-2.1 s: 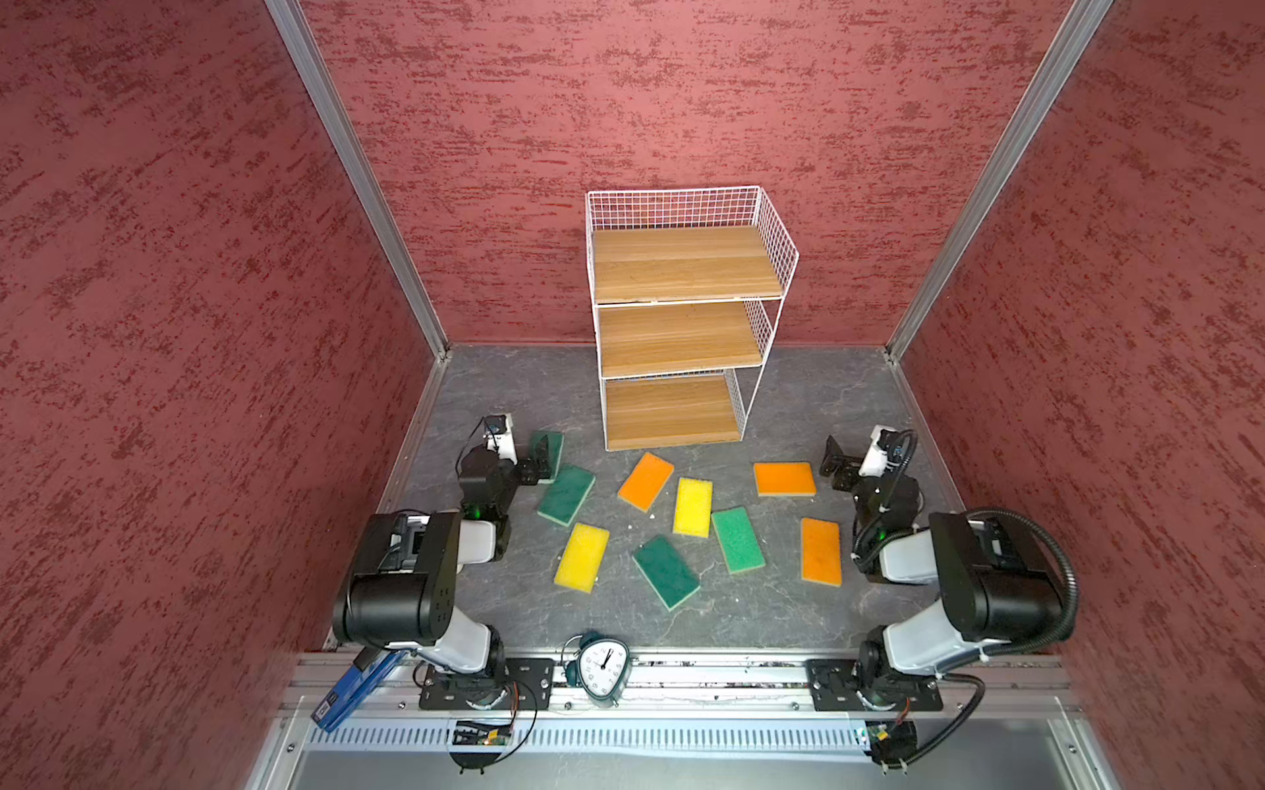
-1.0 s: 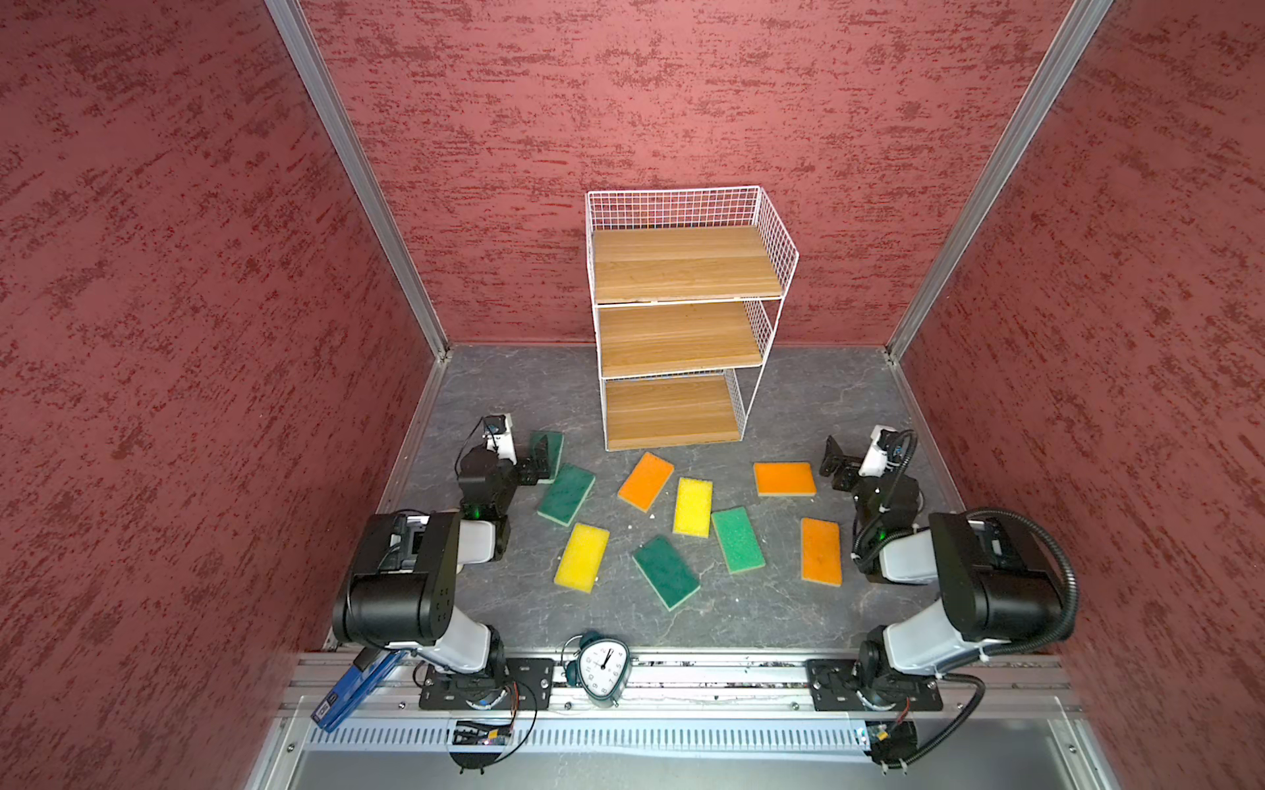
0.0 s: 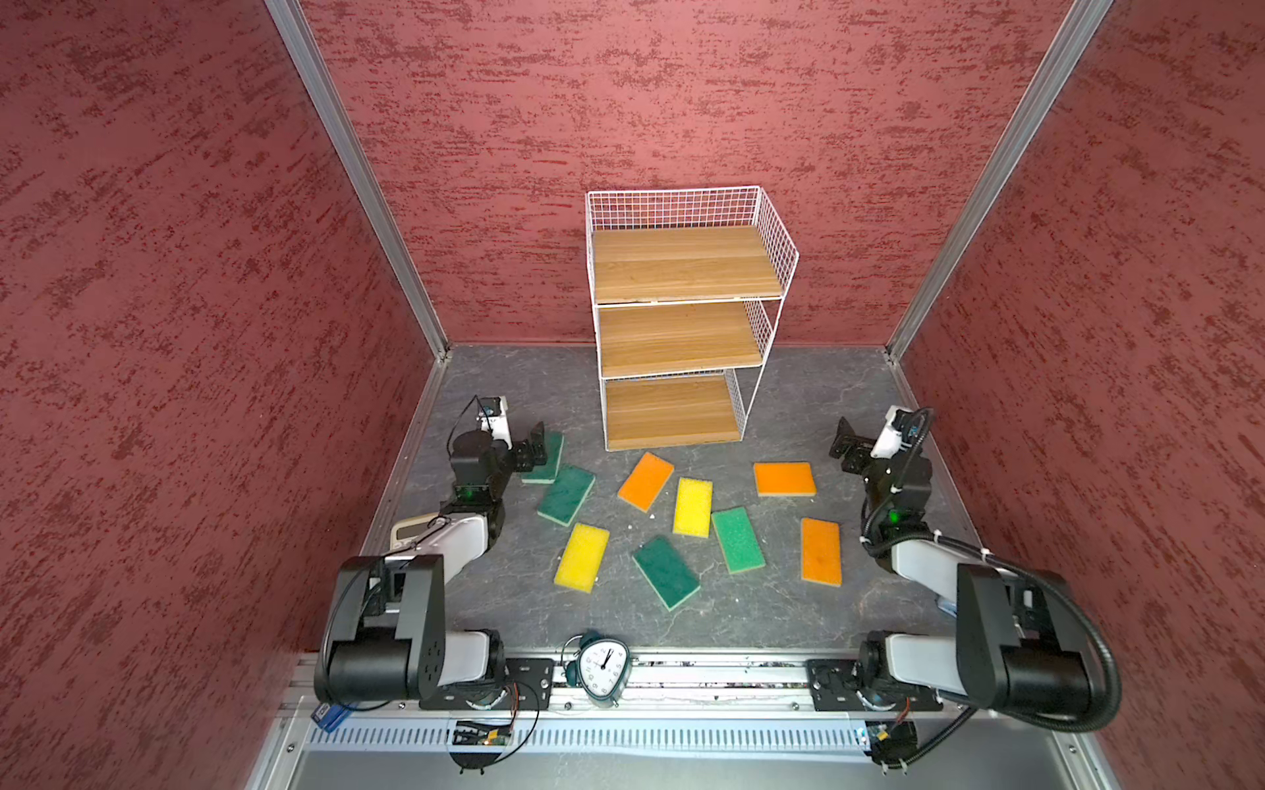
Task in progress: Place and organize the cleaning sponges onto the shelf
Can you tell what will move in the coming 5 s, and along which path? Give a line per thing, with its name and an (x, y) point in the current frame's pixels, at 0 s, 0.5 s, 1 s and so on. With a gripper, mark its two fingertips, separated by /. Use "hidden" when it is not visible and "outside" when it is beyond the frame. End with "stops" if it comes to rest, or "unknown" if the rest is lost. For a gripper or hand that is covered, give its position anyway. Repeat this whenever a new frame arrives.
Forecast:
orange sponge: (820, 551) (820, 551) (820, 551) (820, 551) (820, 551) (820, 551) (822, 551) (816, 543) (797, 529) hidden hidden
robot's left gripper: (496, 426)/(542, 425) (480, 435)/(529, 422) (464, 460)/(513, 437) (466, 487)/(511, 455) (475, 499)/(518, 467) (486, 507)/(528, 475) (486, 511)/(528, 479) (488, 513)/(530, 481) (489, 515)/(531, 482) stops
robot's right gripper: (844, 419)/(892, 431) (853, 418)/(901, 439) (823, 463)/(868, 487) (807, 507)/(852, 533) (794, 526)/(840, 550) (801, 540)/(849, 569) (798, 547)/(845, 572) (784, 538)/(827, 562) (765, 527)/(806, 547) stops

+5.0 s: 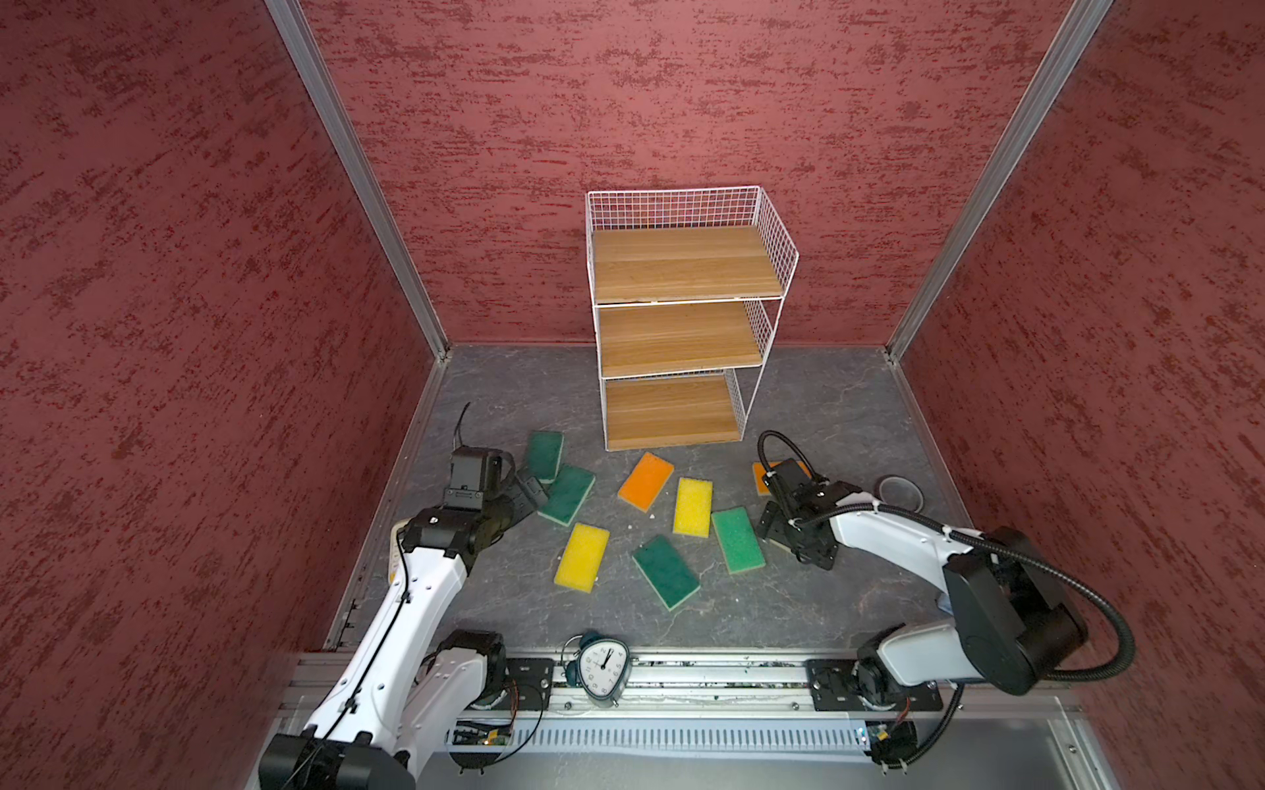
orange sponge: hidden hidden hidden hidden hidden hidden (792, 460) (783, 409) (768, 353) (751, 301) (741, 274)
robot's left gripper: (498, 517)/(540, 486) (503, 519)/(545, 488) (509, 519)/(551, 490) (511, 520)/(552, 491) (511, 519)/(552, 491) (511, 514)/(552, 486) (510, 502)/(552, 475) (511, 499)/(553, 472) (518, 494)/(561, 468) (520, 481)/(562, 456) (519, 463)/(563, 440)
robot's right gripper: (767, 531)/(812, 553) (769, 529)/(813, 552) (776, 539)/(817, 561) (775, 536)/(814, 552) (784, 539)/(812, 550) (792, 539)/(819, 549) (776, 481)/(803, 488) (772, 443)/(799, 446) (756, 391)/(784, 389) (734, 330)/(765, 324) (720, 293)/(753, 286)

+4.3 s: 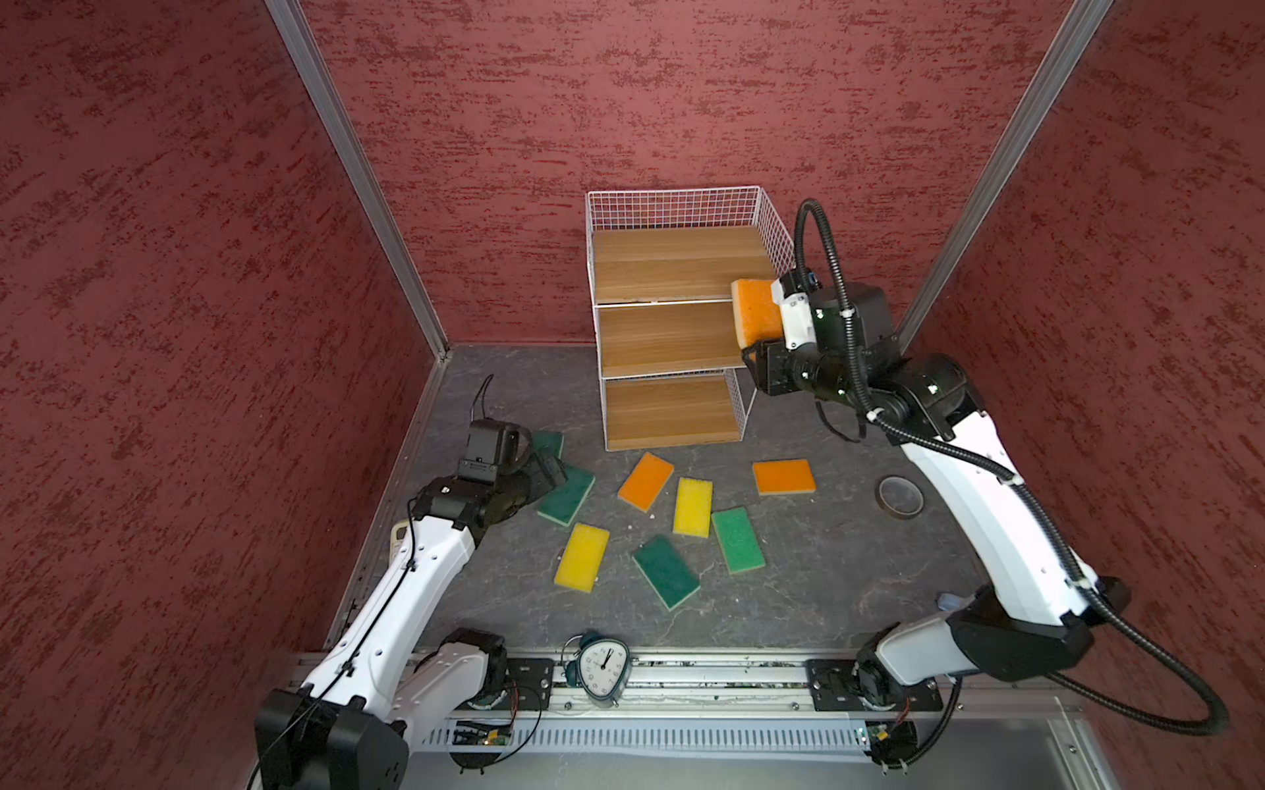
orange sponge: (755, 312) (745, 285) (735, 257) (728, 235) (730, 232) (730, 233) (732, 243) stops
robot's left gripper: (520, 491)/(562, 466) (519, 464)/(563, 440) (519, 468)/(563, 445) (519, 474)/(562, 450) (521, 474)/(564, 451) (521, 473)/(565, 450) (521, 474)/(565, 450) (522, 474)/(565, 450) (520, 475)/(563, 449) stops
robot's right gripper: (746, 354)/(776, 349) (723, 297)/(756, 291) (722, 291)/(755, 283) (726, 272)/(760, 265) (730, 266)/(763, 260) (726, 269)/(761, 263) (725, 268)/(769, 261) (720, 268)/(771, 259) (721, 259)/(778, 250) (734, 268)/(758, 264) (736, 286)/(766, 281)

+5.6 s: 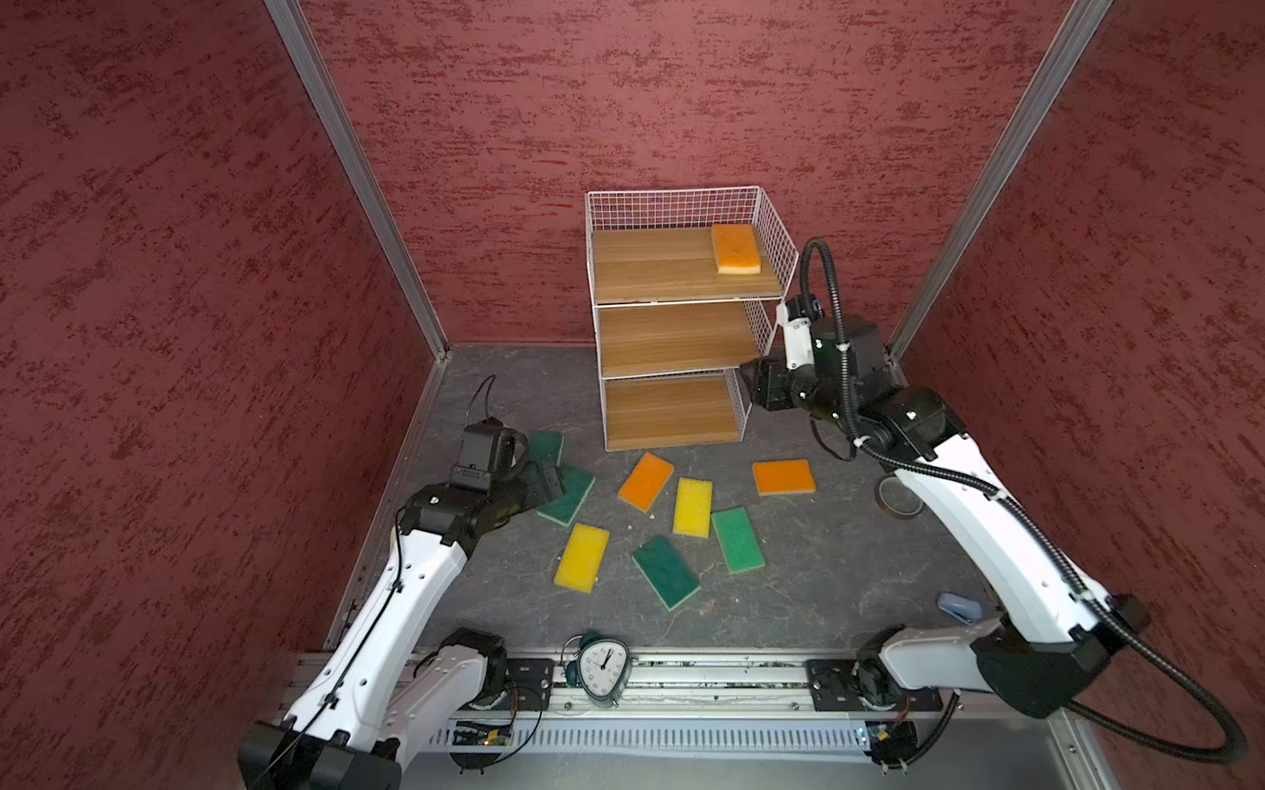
robot's left gripper: (513, 493)/(561, 474) (520, 511)/(568, 495) (524, 518)/(573, 505) (532, 506)/(580, 498) (533, 505)/(580, 499) (539, 509)/(584, 504) (545, 505)/(591, 505) stops
robot's right gripper: (744, 367)/(780, 364) (778, 409)/(814, 415) (791, 426)/(825, 440) (791, 427)/(826, 443) (792, 429)/(827, 446) (794, 430)/(830, 446) (795, 435)/(831, 452) stops

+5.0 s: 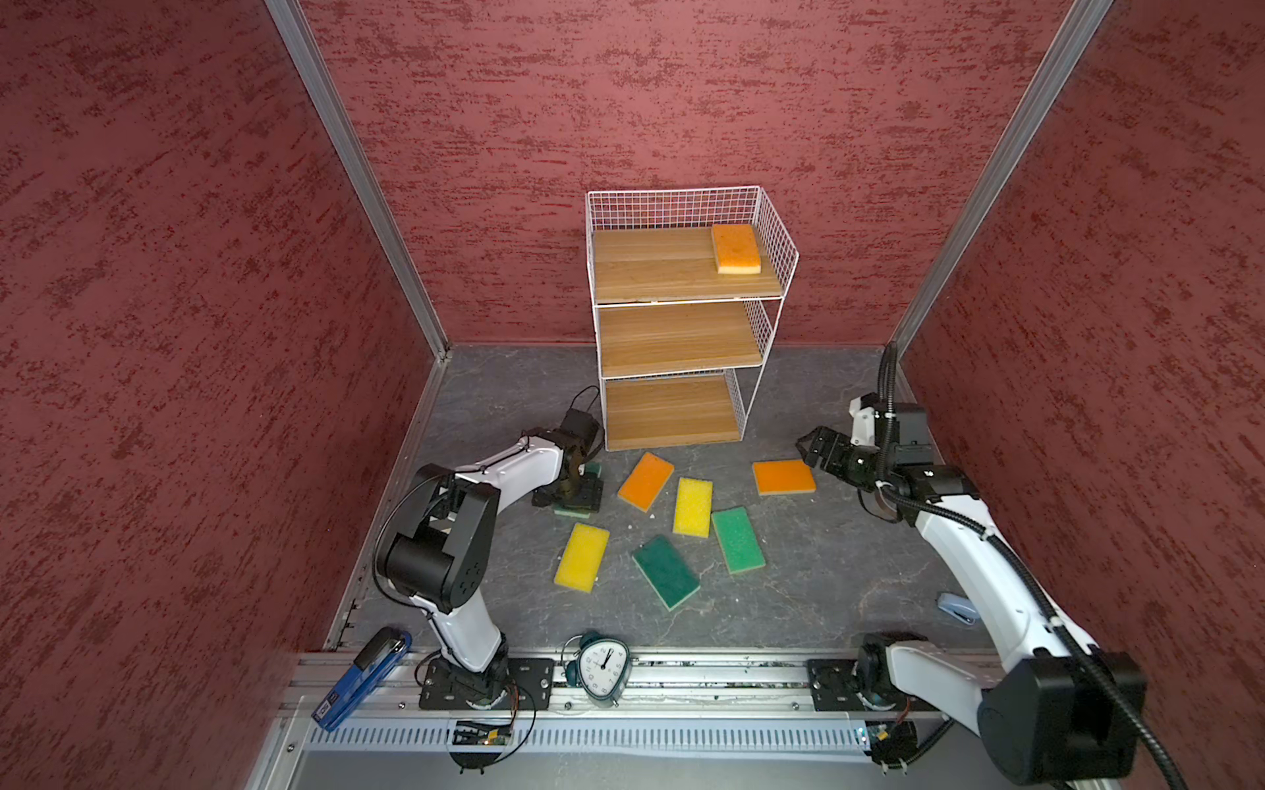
dark green sponge: (575, 490) (577, 488) (577, 488) (577, 474) (583, 462) (607, 436) (640, 383) (676, 320) (697, 280) (694, 248) (687, 240)
robot's left gripper: (554, 501)/(592, 506) (556, 503)/(593, 508) (562, 505)/(593, 509) (565, 495)/(589, 496) (564, 489)/(592, 491) (580, 466)/(612, 473) (608, 414)/(645, 423) (644, 354)/(682, 363) (677, 310)/(716, 317) (663, 273)/(702, 275) (665, 275)/(702, 275)

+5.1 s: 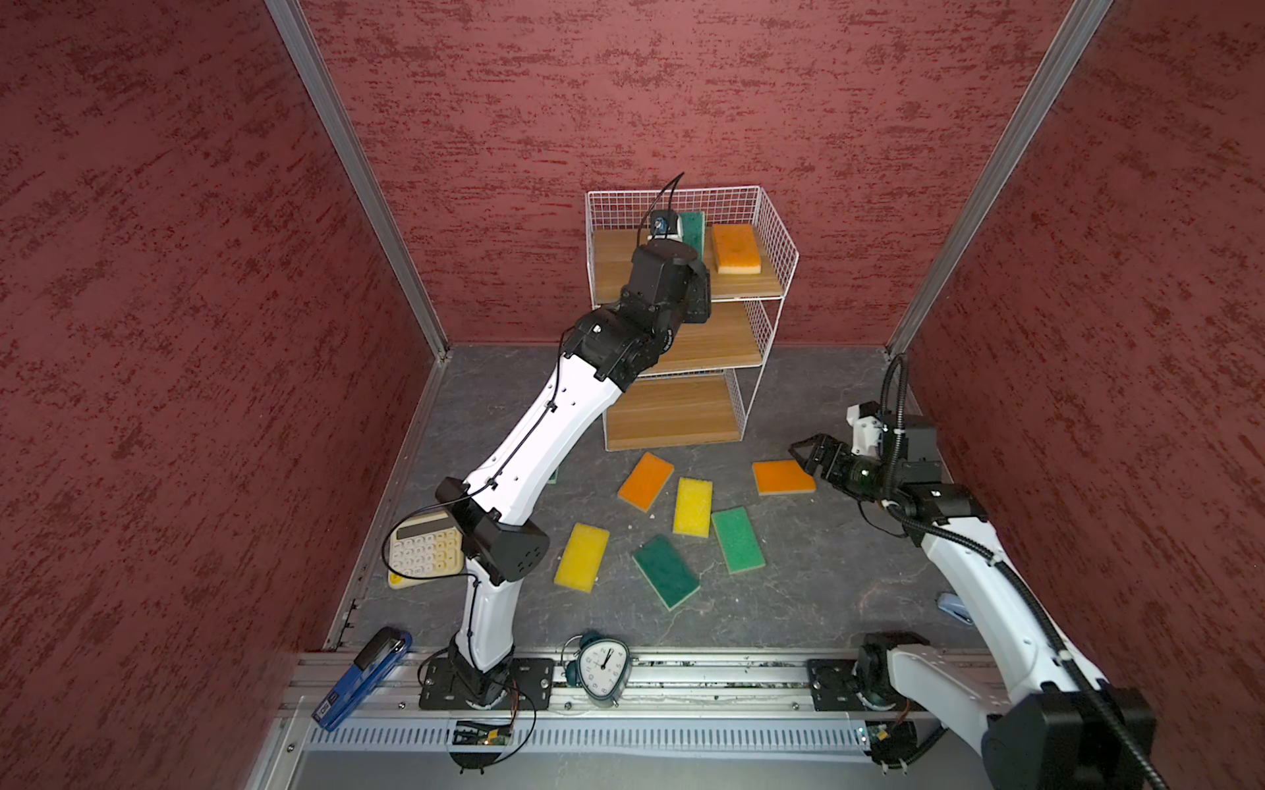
robot's left gripper: (664, 274)/(701, 274) (664, 268)/(701, 266) (655, 265)/(698, 261) (655, 264)/(699, 259) (655, 264)/(696, 255) (654, 267)/(686, 256) (662, 270)/(677, 264) (665, 270)/(668, 268) (666, 265)/(667, 264) (664, 260)/(664, 260) (655, 259)/(665, 252)

